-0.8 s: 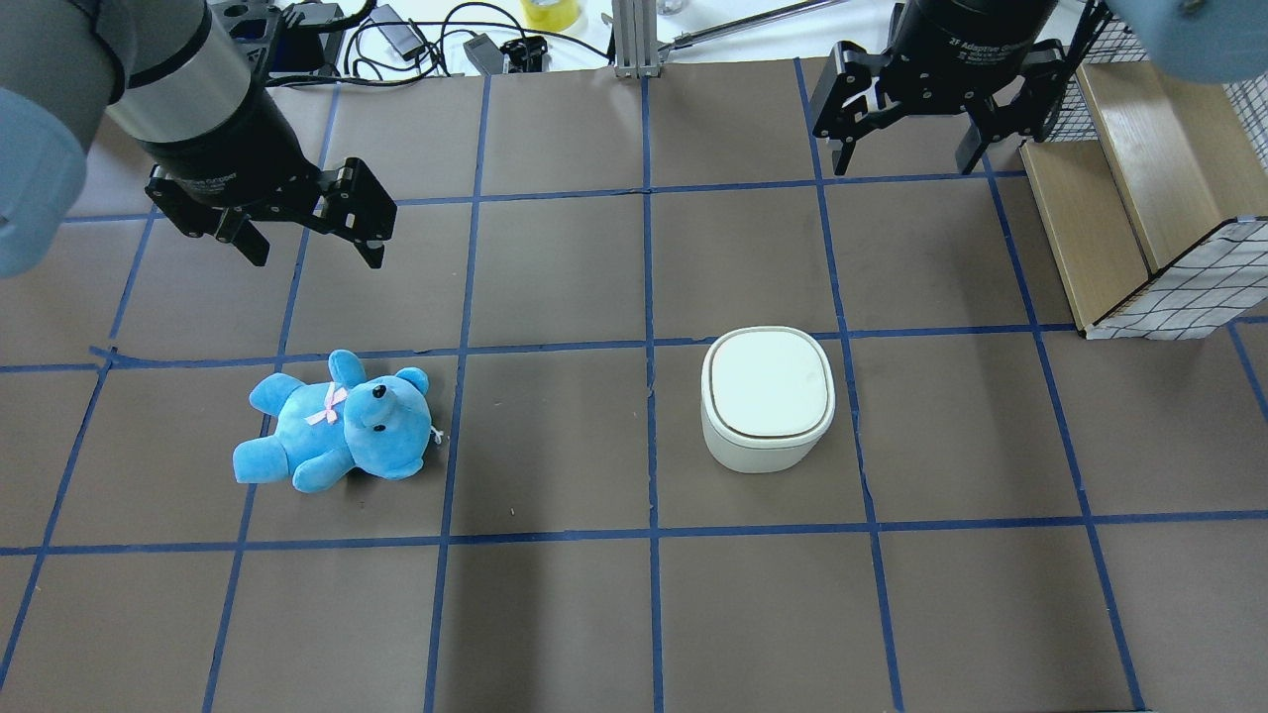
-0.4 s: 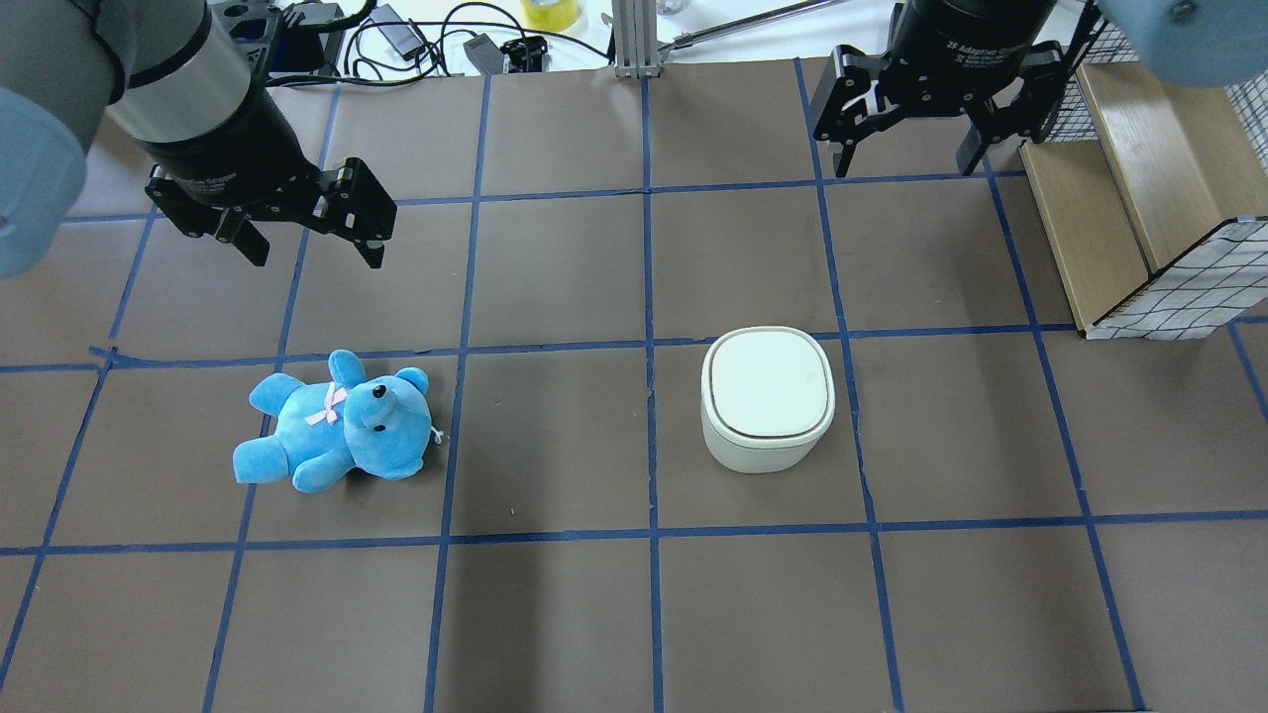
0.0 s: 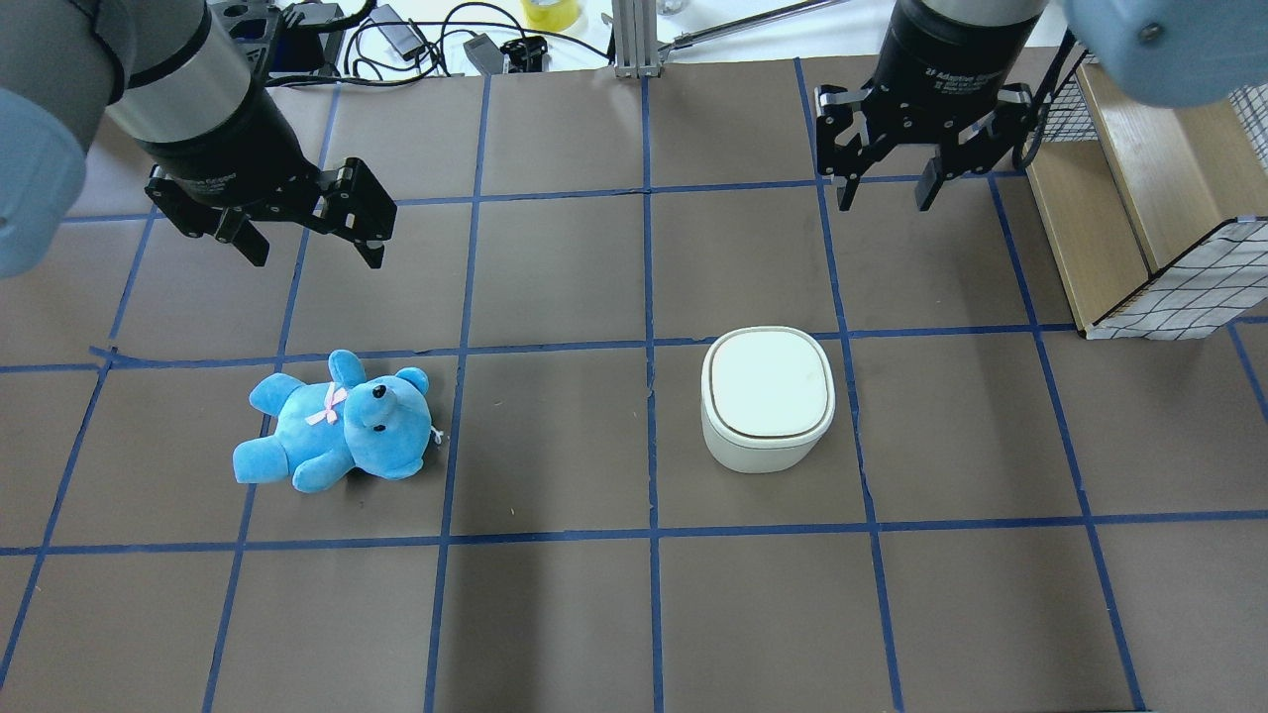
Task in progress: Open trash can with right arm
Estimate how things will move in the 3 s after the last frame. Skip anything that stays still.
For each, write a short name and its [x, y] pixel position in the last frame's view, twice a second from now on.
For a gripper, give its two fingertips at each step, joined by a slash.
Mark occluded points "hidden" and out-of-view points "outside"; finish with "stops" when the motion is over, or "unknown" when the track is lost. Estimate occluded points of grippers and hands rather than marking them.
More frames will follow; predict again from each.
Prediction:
white trash can lid: [769, 382] [769, 382] [769, 382] [769, 382] [767, 381] [756, 373] [745, 364]
robot's right gripper: [839, 200]/[928, 200] [809, 307]/[810, 307] [789, 356]/[789, 356] [789, 383]/[789, 383] [790, 371]/[790, 371] [793, 251]/[863, 252] [856, 171]/[966, 173]

